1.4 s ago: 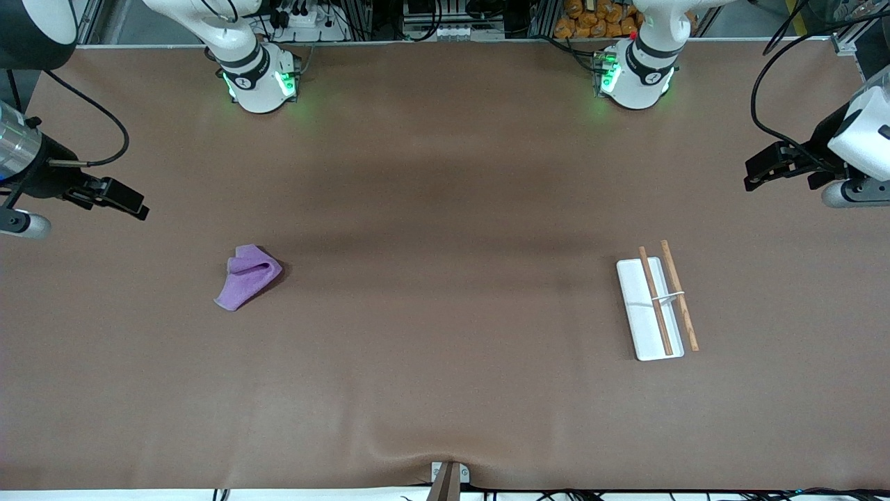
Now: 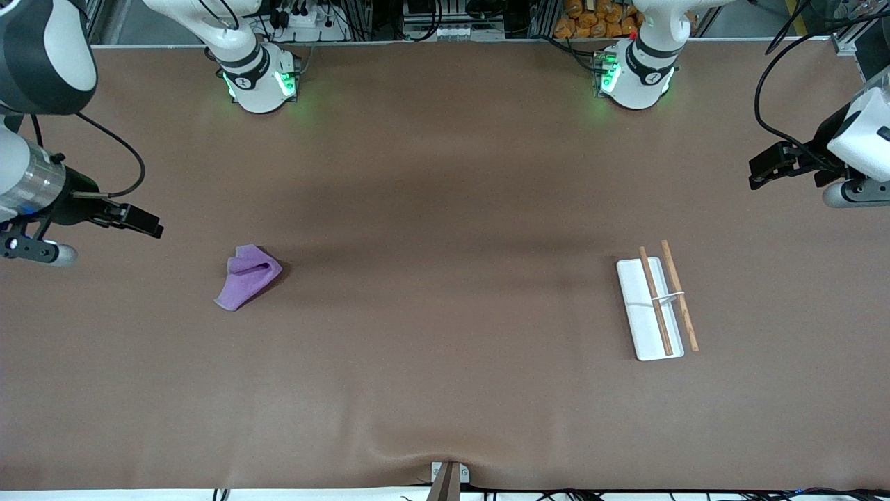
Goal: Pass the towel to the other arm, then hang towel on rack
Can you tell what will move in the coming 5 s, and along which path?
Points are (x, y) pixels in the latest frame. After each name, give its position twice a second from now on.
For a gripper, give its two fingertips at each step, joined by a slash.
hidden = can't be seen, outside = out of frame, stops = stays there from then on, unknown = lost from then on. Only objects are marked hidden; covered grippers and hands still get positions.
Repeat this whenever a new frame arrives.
purple towel: (249, 277) (249, 277) (249, 277) (249, 277) (249, 277) (249, 277) (250, 277) (250, 278) (247, 282) (273, 280) (326, 273)
robot's right gripper: (112, 223)/(159, 233) (127, 244)/(170, 255) (150, 248)/(188, 264) (179, 250)/(213, 269) (206, 253)/(238, 270) (219, 259)/(249, 276) (236, 260)/(252, 268) (244, 265)/(245, 265) (232, 264)/(233, 264) (245, 258)/(246, 259) (318, 252)/(318, 253)

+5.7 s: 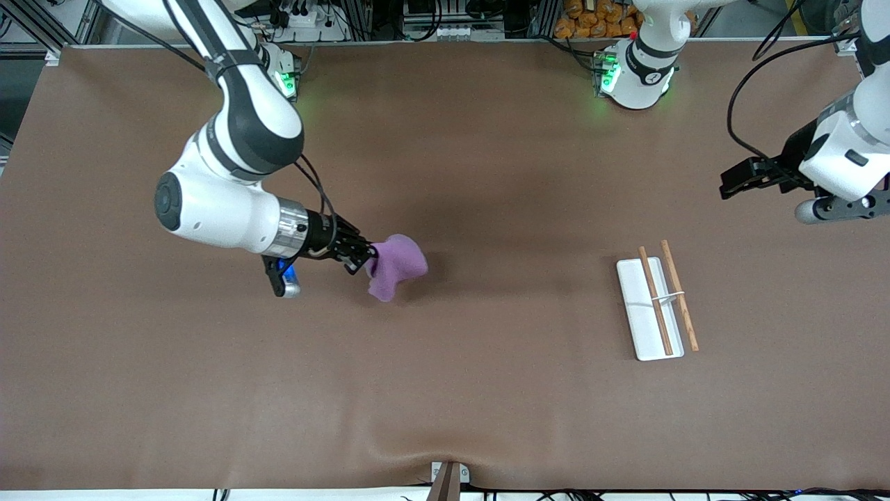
purple towel: (396, 264) (439, 264) (481, 264) (513, 253) (517, 260) (508, 260) (508, 259) (513, 260) (531, 270) (554, 280) (585, 279)
robot's left gripper: (723, 195)/(777, 189) (673, 232)/(715, 216) (605, 266)/(642, 244) (565, 303)/(595, 276) (536, 311)/(564, 283) (518, 301)/(540, 276) (520, 286)/(532, 272) (529, 278)/(529, 277) (556, 276)/(557, 276) (585, 262)/(586, 261) (606, 263)/(607, 262)
robot's right gripper: (380, 250)/(380, 251) (428, 248)/(428, 249) (468, 246)/(468, 247) (504, 235)/(504, 237) (509, 243)/(509, 245) (509, 244)/(509, 245) (508, 245)/(508, 246) (508, 245)/(508, 247) (506, 246)/(506, 250) (496, 234)/(496, 272) (431, 255)/(436, 299)

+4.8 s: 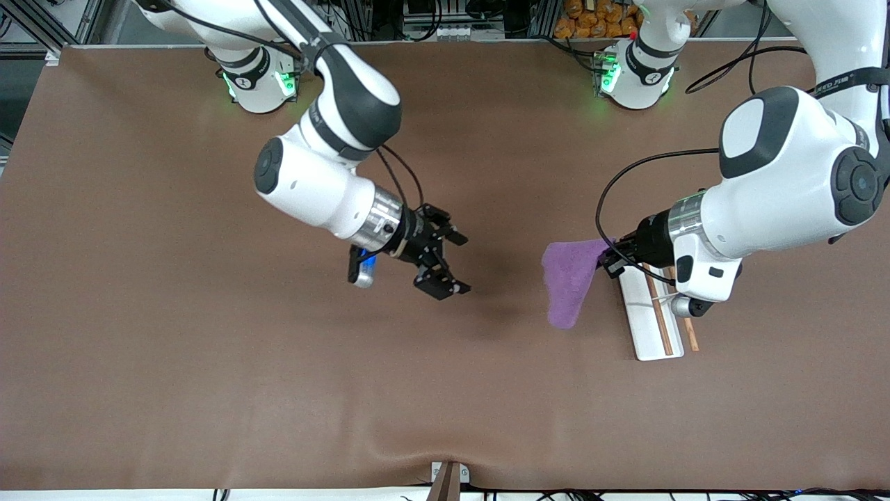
purple towel: (570, 277) (606, 281) (607, 285) (624, 283) (648, 283) (661, 284) (666, 285) (671, 285) (657, 288) stops
robot's left gripper: (594, 260)/(595, 260) (615, 265)/(616, 264) (620, 273)/(621, 273) (651, 276)/(652, 276) (690, 278)/(690, 278) (705, 281)/(706, 280) (718, 286)/(719, 285) (733, 293)/(734, 293) (727, 305)/(750, 294) (777, 276)/(824, 260) (793, 229)/(850, 216)
robot's right gripper: (463, 244)/(466, 289) (387, 265)/(397, 308) (301, 279)/(319, 317) (202, 272)/(232, 298) (140, 255)/(182, 272) (137, 216)/(185, 229) (129, 203)/(178, 212) (109, 205)/(159, 215) (105, 206)/(156, 215) stops

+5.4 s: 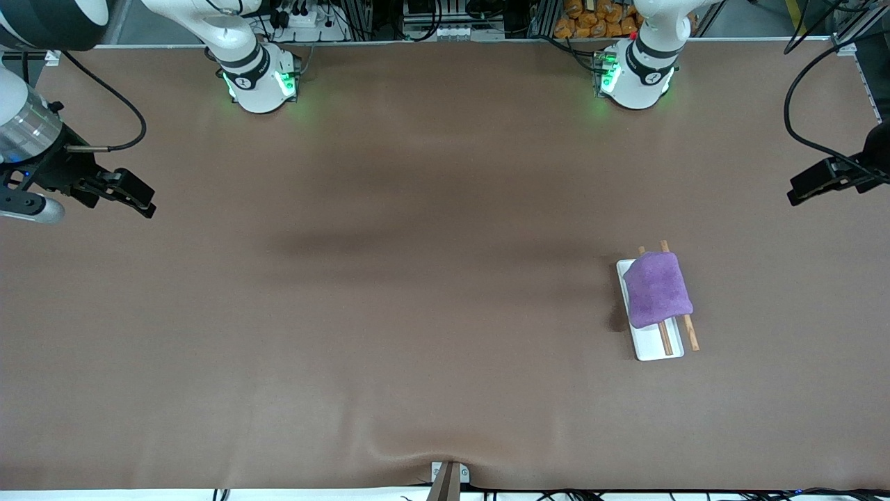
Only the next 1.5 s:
robot's left gripper: (792, 200)/(853, 188) (770, 188)/(829, 179) (745, 179)/(799, 170) (749, 168)/(804, 160)

